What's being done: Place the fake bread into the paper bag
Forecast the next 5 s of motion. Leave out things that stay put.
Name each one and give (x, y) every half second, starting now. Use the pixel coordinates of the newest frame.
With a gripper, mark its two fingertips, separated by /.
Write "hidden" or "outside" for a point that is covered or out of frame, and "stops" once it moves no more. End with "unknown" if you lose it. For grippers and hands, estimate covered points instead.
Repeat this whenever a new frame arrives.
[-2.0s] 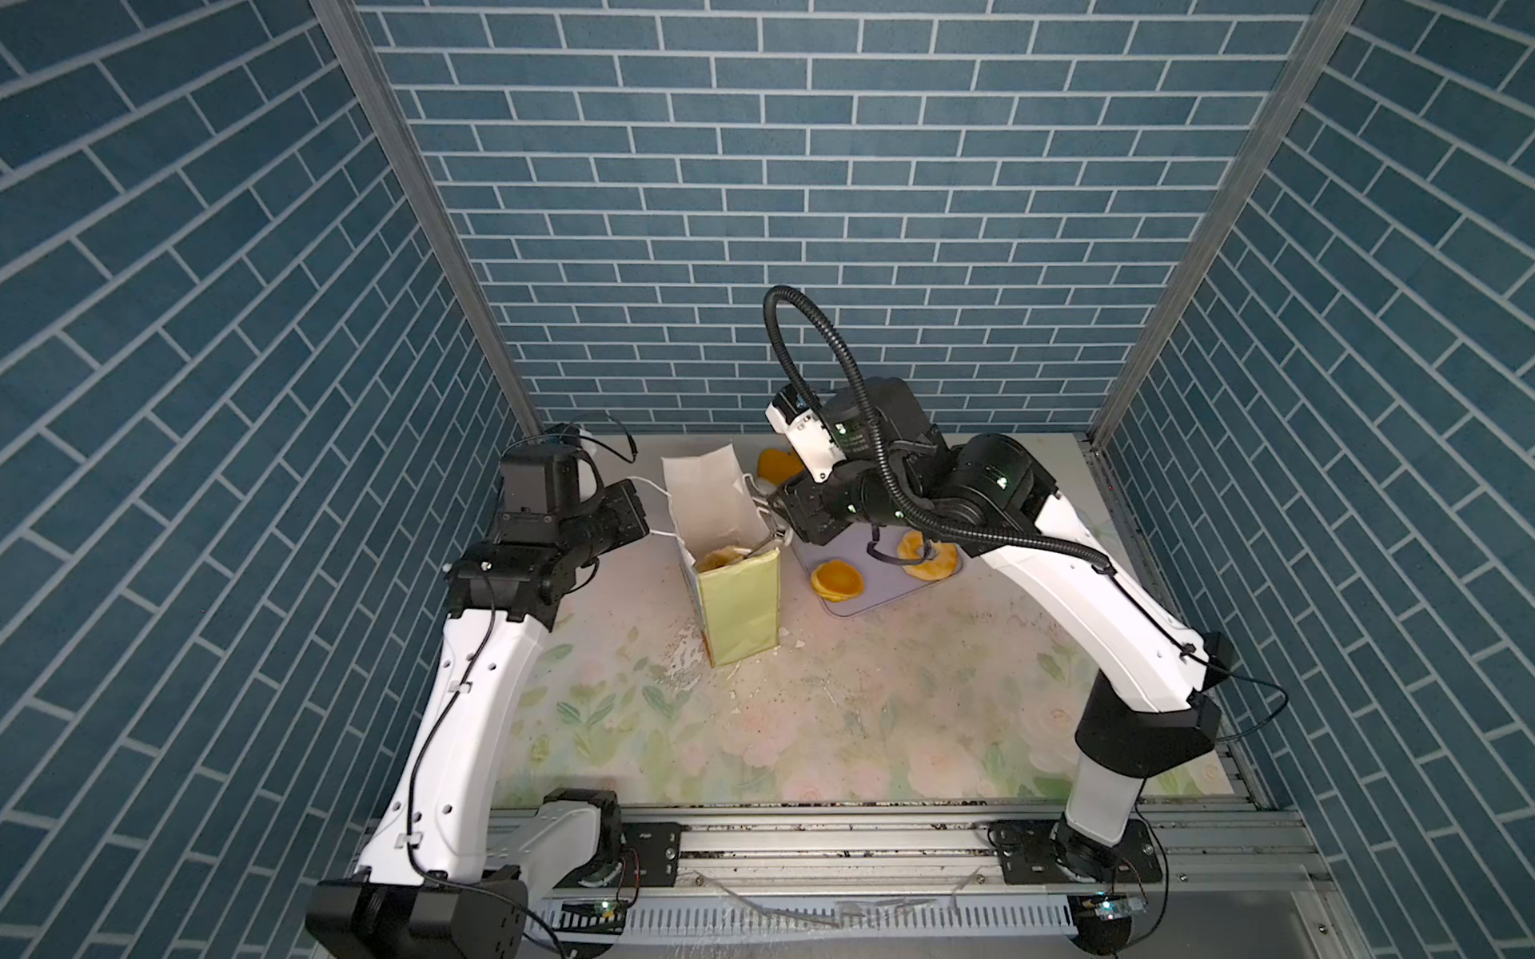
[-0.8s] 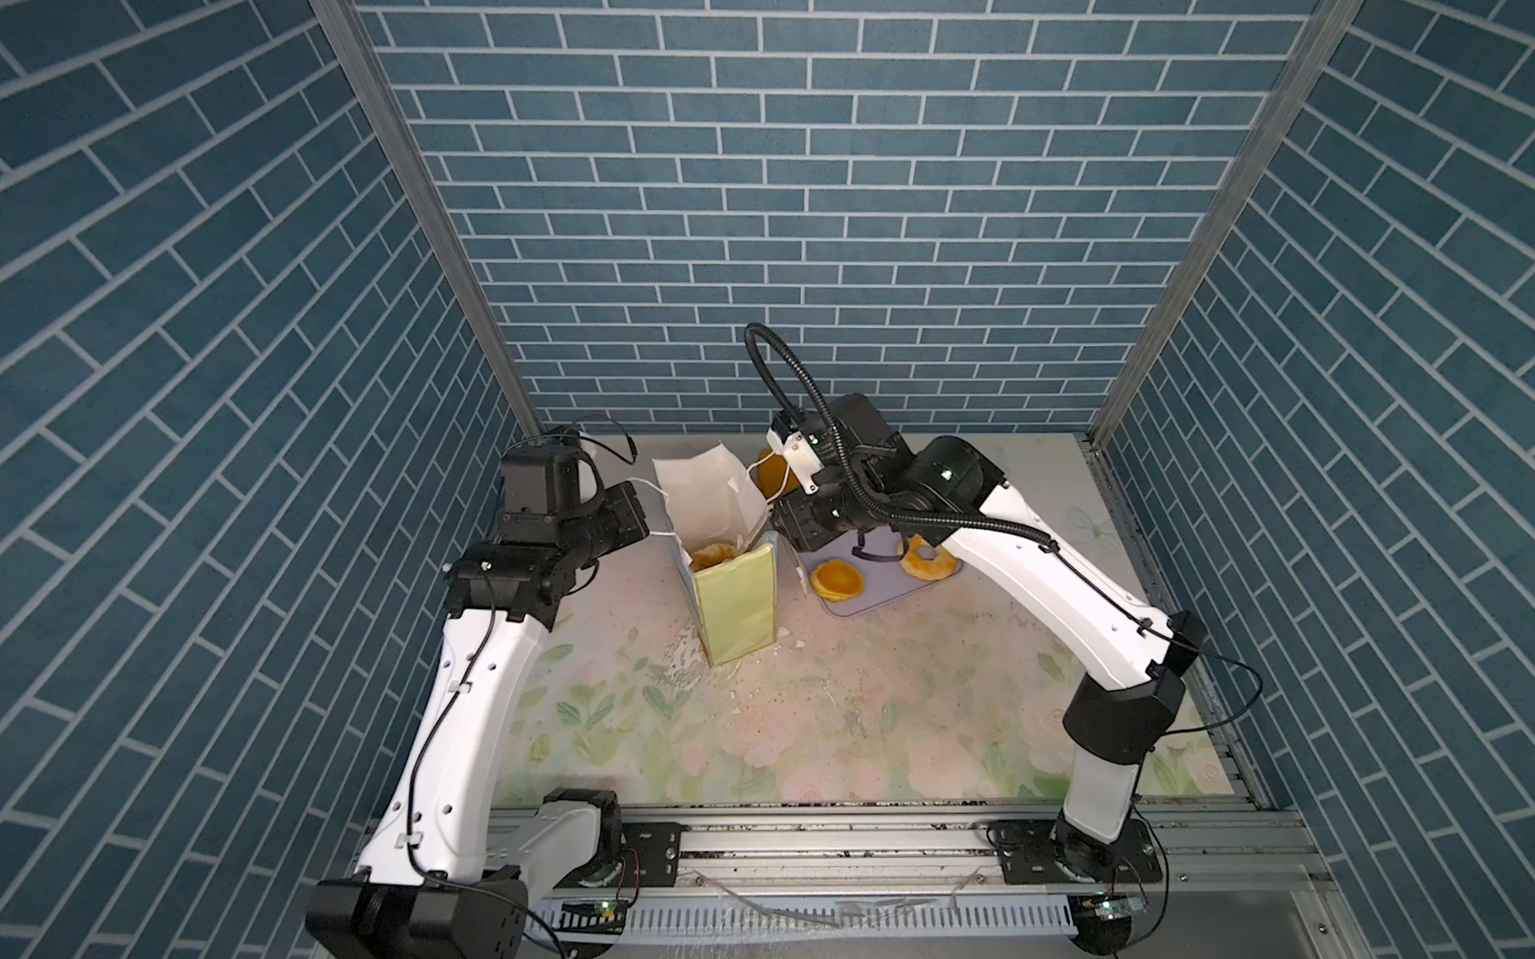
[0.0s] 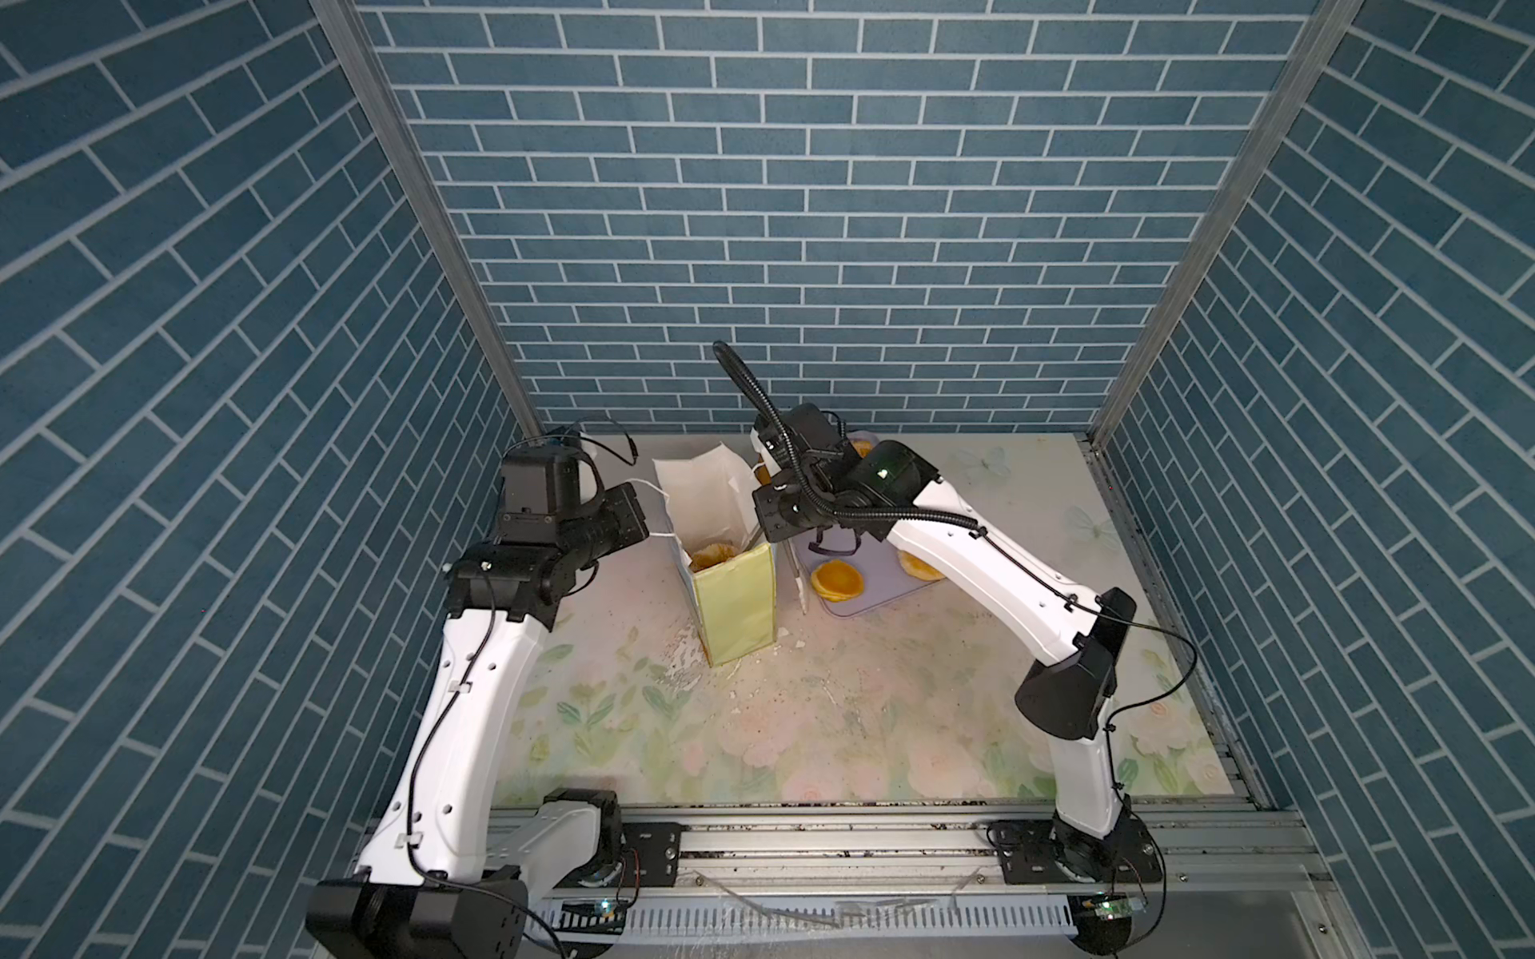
white-tipped metal tongs: (758, 530) (758, 525) (771, 508) (836, 446) (932, 459) (1014, 482) (1008, 483) (1000, 525) (995, 560) (991, 587) (991, 587)
robot's right gripper: (760, 512)/(776, 507) (760, 508)/(775, 501) (773, 480)/(788, 470) (856, 414)/(872, 405) (983, 405)/(1001, 400) (1035, 445)/(1050, 442) (1015, 466)/(1029, 462) (1012, 538)/(1029, 532) (1013, 586)/(1038, 580) (1006, 589)/(1043, 588) (988, 620)/(1033, 623)

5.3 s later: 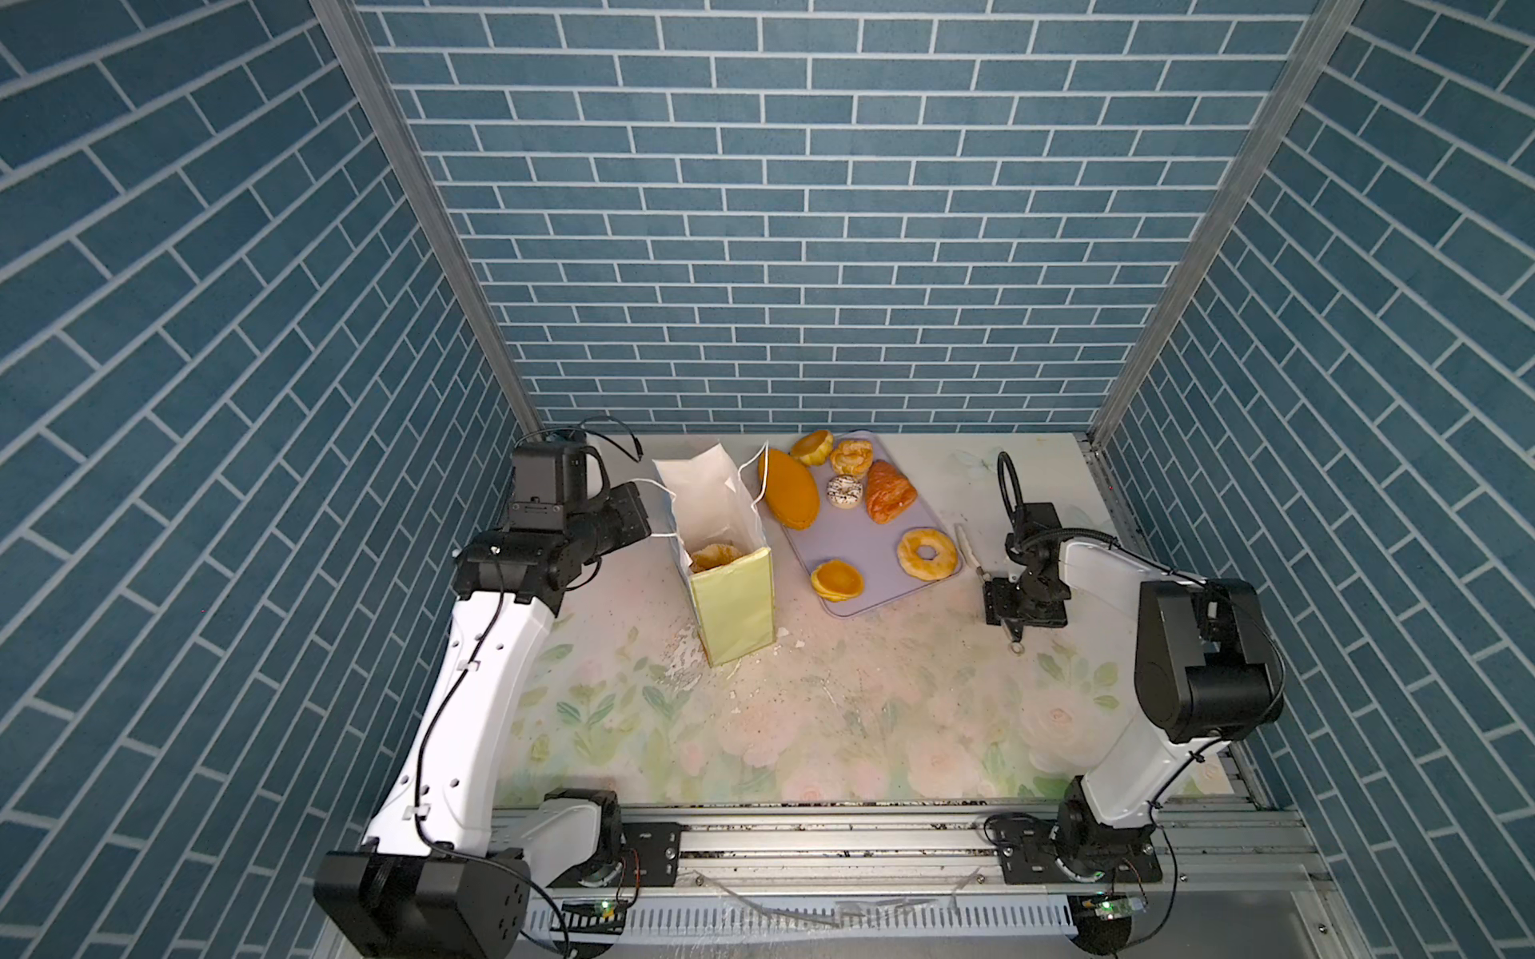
white-tipped metal tongs: (991, 587) (991, 587) (992, 587) (1000, 584) (1009, 566) (1019, 555) (1034, 537) (950, 531) (901, 550) (865, 571) (851, 583)
robot's right gripper: (988, 621)/(1030, 623) (987, 612)/(1028, 615) (989, 613)/(1029, 616) (999, 613)/(1023, 614) (1009, 587)/(1038, 590) (1017, 577)/(1047, 581) (1032, 555)/(1060, 557) (966, 546)/(991, 540) (911, 571)/(934, 559) (890, 589)/(914, 575) (876, 597)/(900, 582)

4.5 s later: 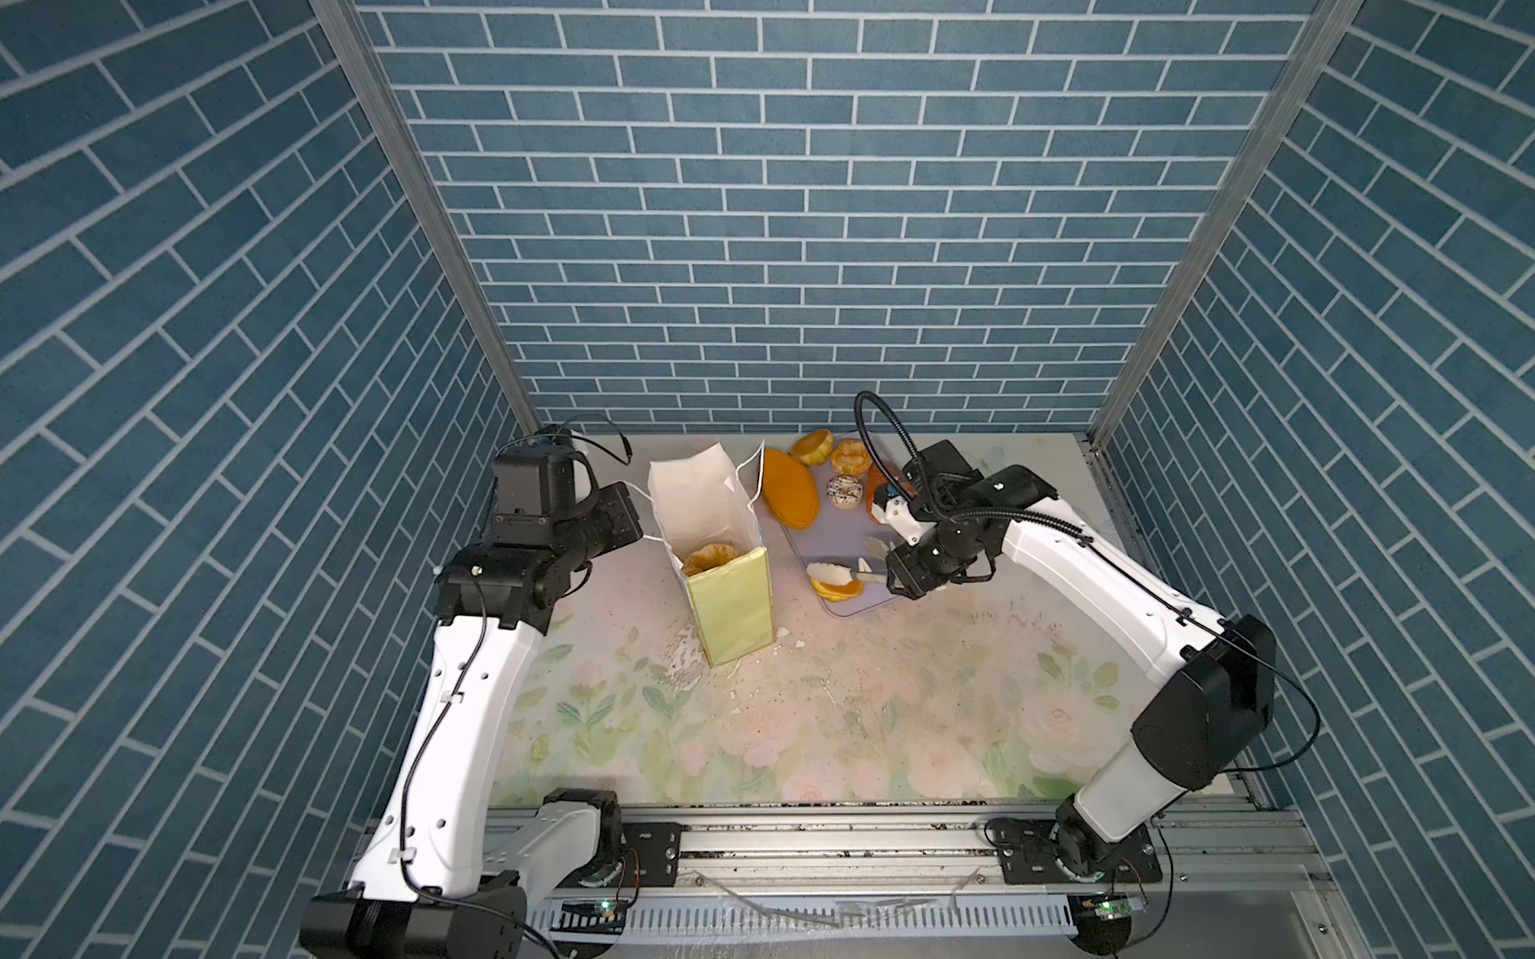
white-tipped metal tongs: (866, 571) (852, 582) (861, 575) (877, 562) (891, 530) (868, 493) (796, 498) (746, 500) (767, 476) (871, 436) (926, 508)
round yellow bun: (837, 580) (837, 580) (837, 575) (852, 559) (863, 520) (837, 473) (758, 484) (701, 512) (692, 547) (688, 535) (688, 535)
robot's right gripper: (891, 589)/(915, 574) (876, 597)/(901, 582) (877, 596)/(893, 586) (892, 578)/(908, 570) (905, 567)/(920, 560) (909, 452)/(926, 443) (807, 466)/(820, 450) (784, 533)/(800, 509) (783, 506)/(803, 478) (903, 454)/(933, 437) (946, 547)/(975, 539)

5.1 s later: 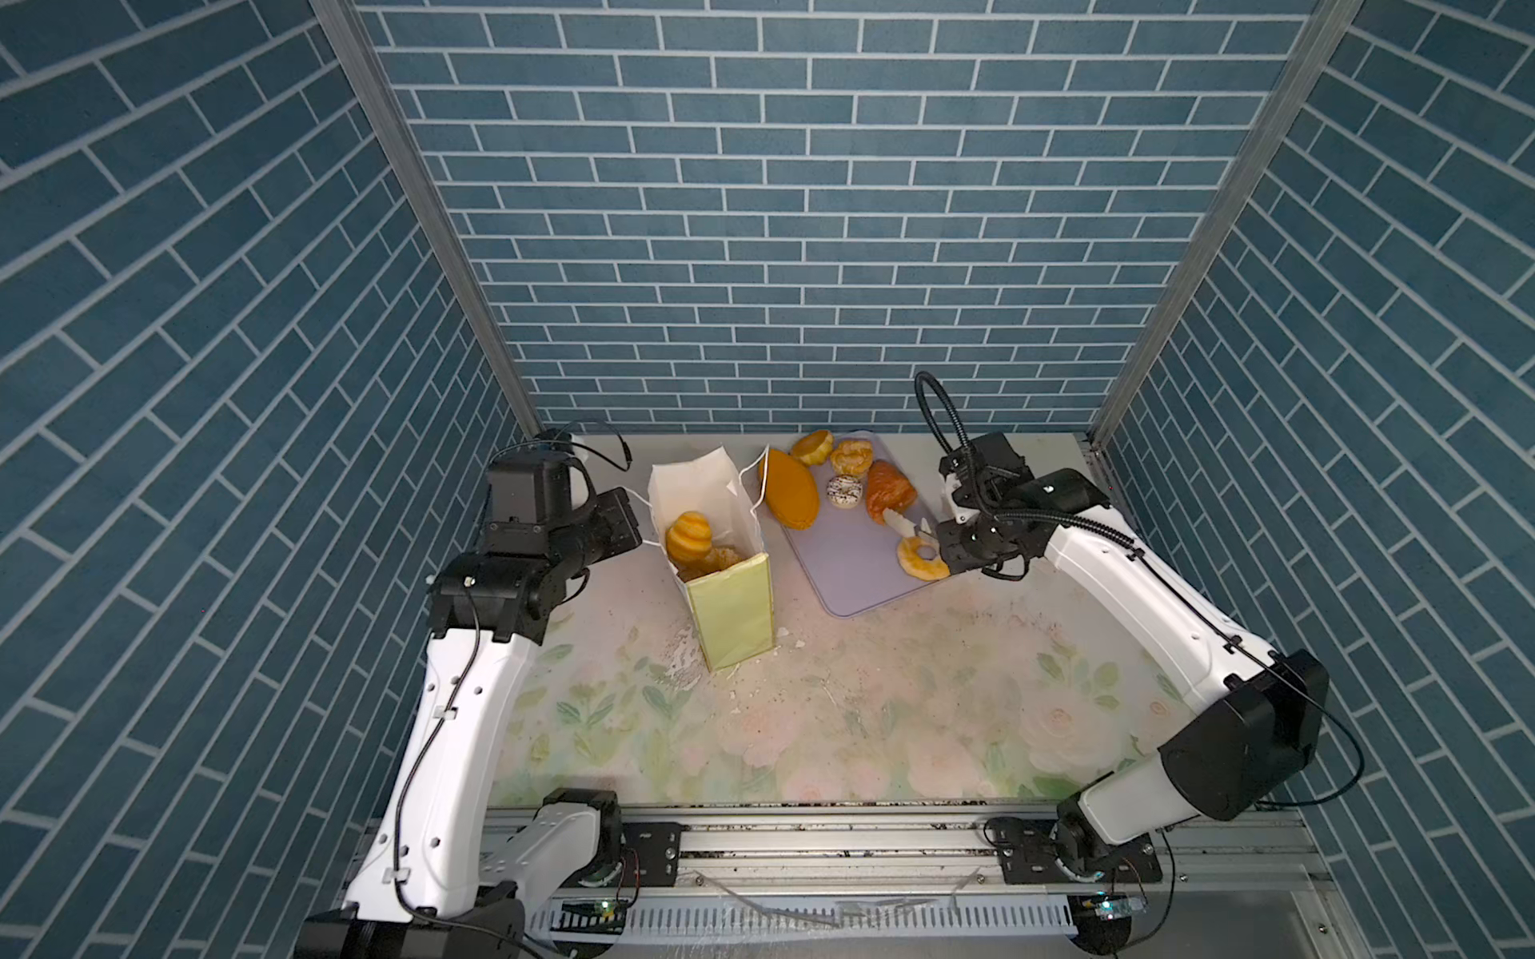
white-tipped metal tongs: (931, 532) (921, 556) (918, 558) (915, 560) (909, 553) (907, 523) (863, 453) (795, 456) (738, 497) (736, 511) (761, 457)
yellow ring donut: (928, 554) (928, 554) (919, 556) (909, 558) (897, 549) (889, 512) (828, 418) (747, 419) (689, 484) (706, 560) (707, 568)
robot's right gripper: (943, 555)/(972, 547) (932, 575)/(954, 569) (935, 580)/(957, 575) (931, 588)/(947, 583) (916, 579)/(930, 575) (923, 562)/(936, 559) (901, 476)/(915, 469) (798, 486)/(810, 473) (771, 528)/(781, 515) (771, 540)/(788, 516) (781, 500)/(801, 477)

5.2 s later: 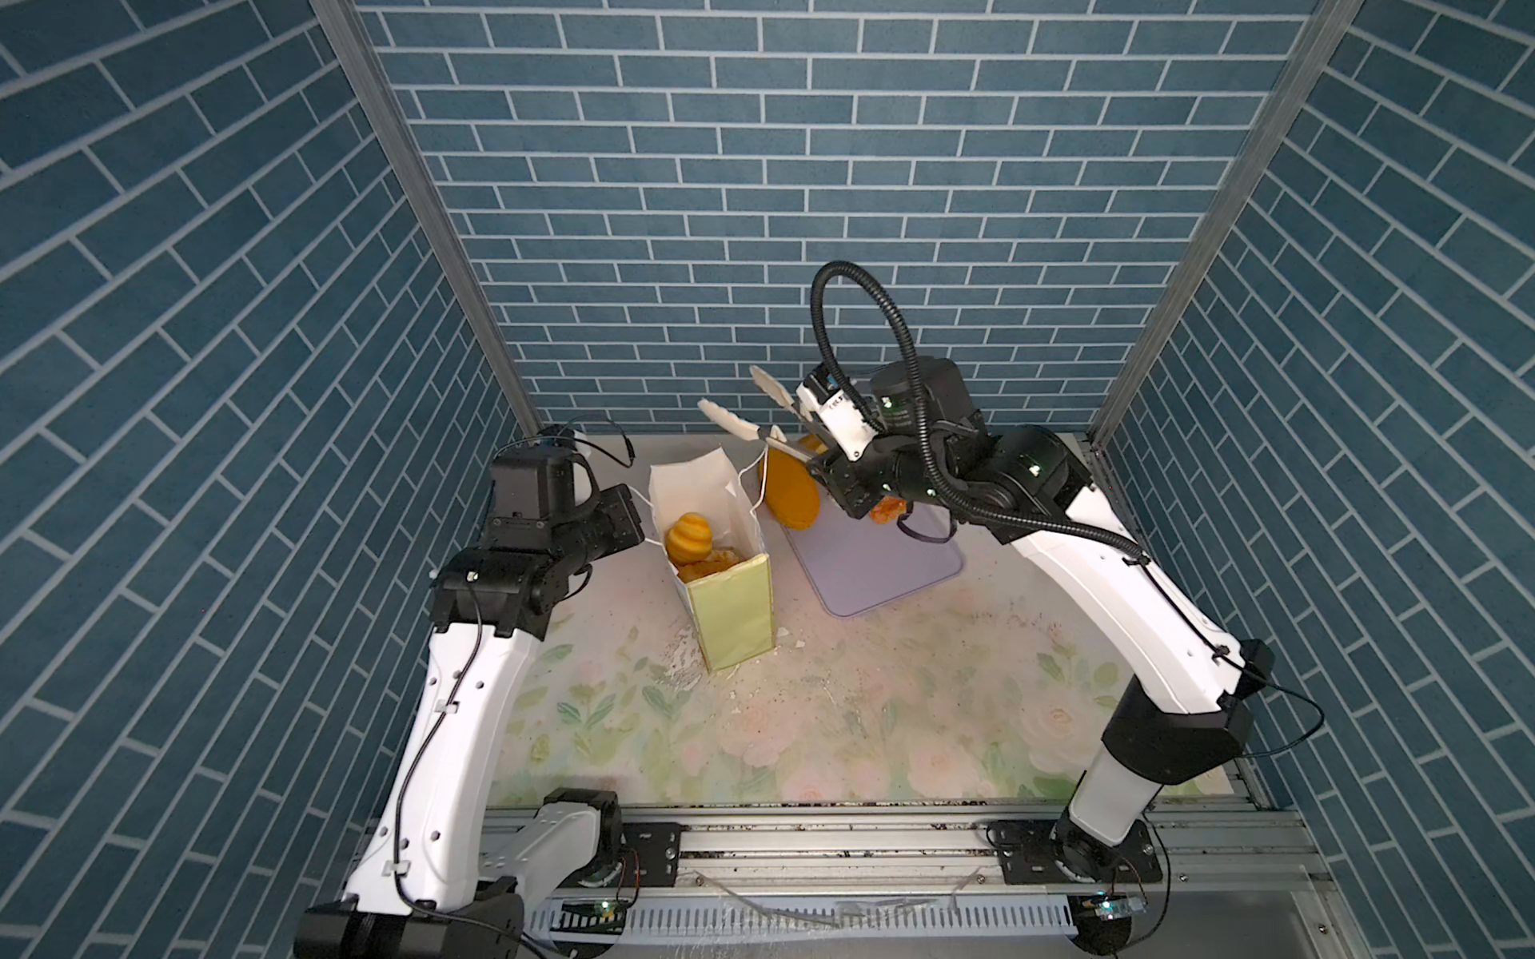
white-tipped metal tongs: (777, 432) (914, 448) (906, 465) (897, 481) (897, 506) (901, 547) (894, 550) (892, 553) (898, 522) (899, 474) (789, 433)
orange croissant: (887, 491) (887, 491) (887, 491) (887, 491) (886, 508) (882, 542) (879, 544) (878, 544) (881, 510) (876, 455) (738, 407)
robot's right gripper: (810, 466)/(833, 445) (924, 473)/(952, 465) (917, 509)/(944, 505) (901, 498)/(927, 495) (904, 526)/(924, 523) (912, 569)/(934, 563) (904, 572)/(929, 563) (902, 576)/(924, 567) (909, 564)/(928, 557) (921, 497)/(941, 491) (828, 445)/(845, 431)

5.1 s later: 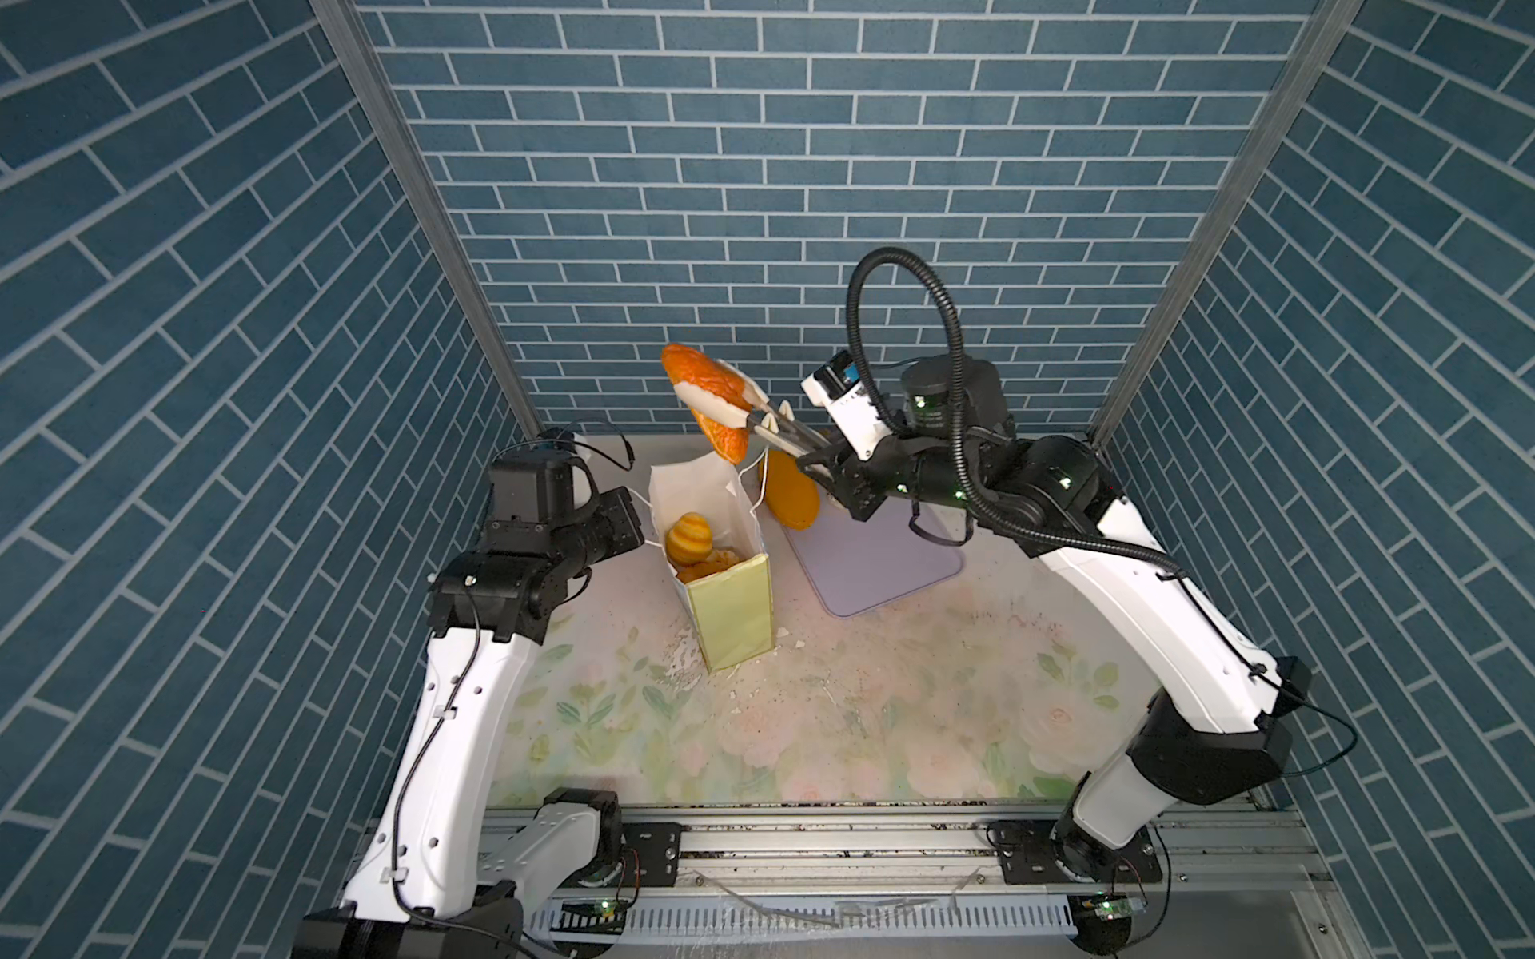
white-tipped metal tongs: (767, 424) (735, 488) (740, 475) (801, 421) (869, 441) (871, 490) (860, 493) (851, 491) (863, 474) (875, 456) (887, 439)
orange croissant: (710, 398) (694, 500) (717, 552) stops
small white sprinkled donut: hidden hidden hidden hidden (844, 491) (844, 491) (843, 490) (842, 489) (850, 464) (858, 440) (866, 415)
robot's right gripper: (801, 462)/(816, 447) (775, 528)/(791, 511) (772, 514)/(795, 489) (831, 421)/(860, 403) (891, 487)/(918, 478) (887, 513)/(913, 507) (870, 513)/(894, 508) (858, 518)/(881, 512) (861, 521)/(878, 516) (888, 524)/(906, 519) (901, 472)/(920, 466)

